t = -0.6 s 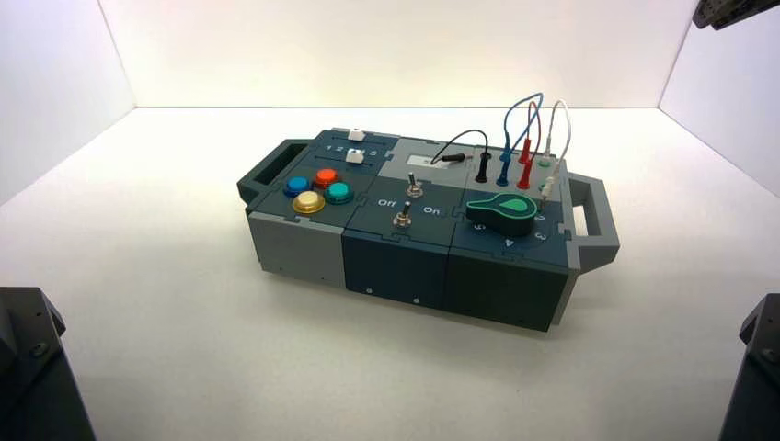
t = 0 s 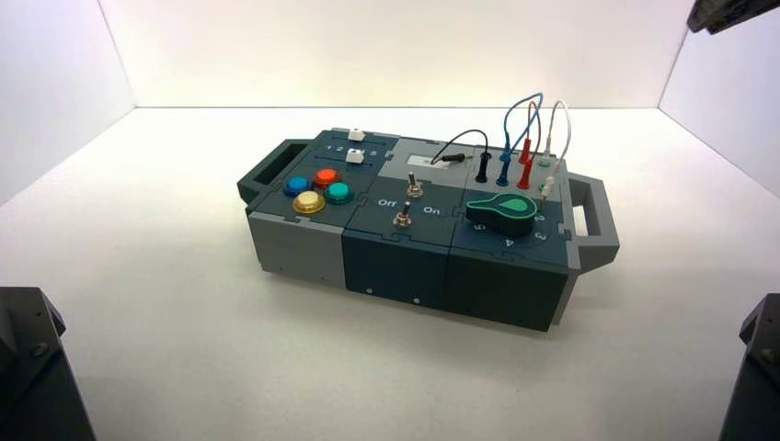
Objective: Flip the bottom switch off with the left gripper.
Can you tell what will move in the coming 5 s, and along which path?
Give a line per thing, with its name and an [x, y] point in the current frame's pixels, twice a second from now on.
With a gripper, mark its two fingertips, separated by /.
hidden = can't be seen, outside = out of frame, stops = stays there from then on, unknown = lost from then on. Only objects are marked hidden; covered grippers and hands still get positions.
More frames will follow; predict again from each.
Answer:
grey and blue control box: [422, 224] [422, 224] [422, 224] [422, 224] [422, 224] [421, 224] [416, 222] [410, 220] stops
robot's left gripper: outside outside outside outside outside outside outside outside [291, 35]/[291, 35] [356, 82]/[356, 82] [389, 140]/[390, 140]
robot's right gripper: [718, 6]/[755, 14] [648, 55]/[689, 62] [599, 122]/[643, 129] [601, 164]/[647, 170] [591, 183]/[636, 189] [584, 193]/[629, 199] [577, 188]/[617, 193] [558, 177]/[595, 180] [551, 175]/[588, 178] stops

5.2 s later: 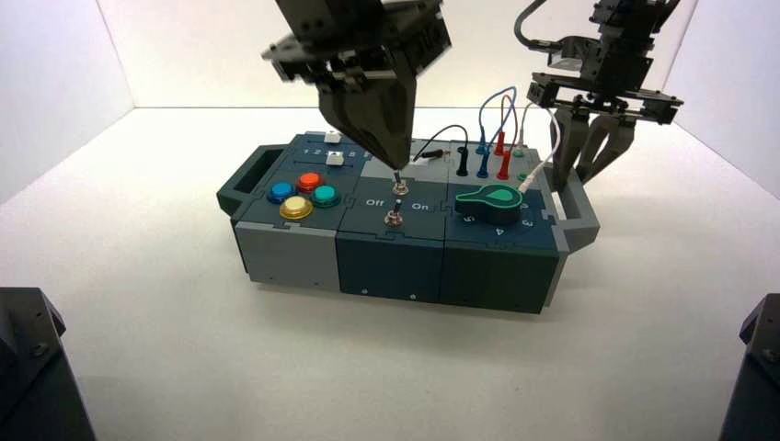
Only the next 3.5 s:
robot's left gripper: [399, 164]/[399, 164] [414, 188]/[414, 188] [413, 208]/[413, 208] [409, 208]/[409, 208] [404, 204]/[404, 204] [399, 205]/[399, 205] [386, 198]/[386, 198] [388, 179]/[388, 179]

